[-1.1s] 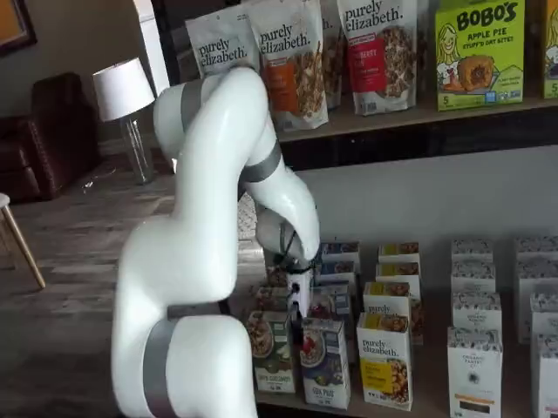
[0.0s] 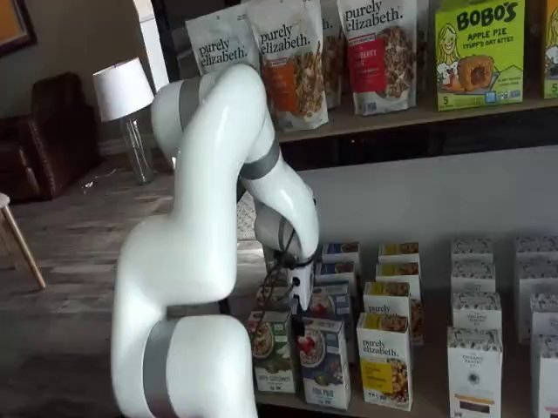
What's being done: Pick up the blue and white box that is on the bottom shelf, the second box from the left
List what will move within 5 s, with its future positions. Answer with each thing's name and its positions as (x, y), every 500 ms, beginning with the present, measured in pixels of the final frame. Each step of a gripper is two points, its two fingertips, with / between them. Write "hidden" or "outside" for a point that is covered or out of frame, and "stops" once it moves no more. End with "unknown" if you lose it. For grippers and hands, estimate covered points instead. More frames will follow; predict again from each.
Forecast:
gripper: (299, 332)/(306, 304) (305, 329)/(311, 302) (309, 330)/(315, 304) (311, 332)/(317, 306) (313, 335)/(318, 309) (315, 339)/(320, 314) (316, 342)/(321, 317) (318, 346)/(323, 321) (319, 346)/(324, 325) (321, 347)/(325, 328) (321, 345)/(324, 331)

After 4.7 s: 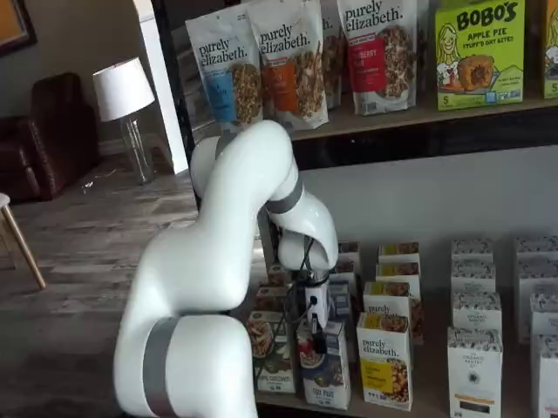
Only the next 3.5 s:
blue and white oatmeal box: (324, 363) (324, 364) (321, 363) (313, 367) (302, 370) (289, 371) (278, 360) (272, 343)
gripper: (321, 346)/(324, 330) (321, 346)/(324, 331) (316, 345)/(319, 331) (309, 347)/(312, 332) (297, 351)/(301, 335) (282, 352)/(287, 335) (267, 343)/(273, 326) (259, 321)/(266, 304)

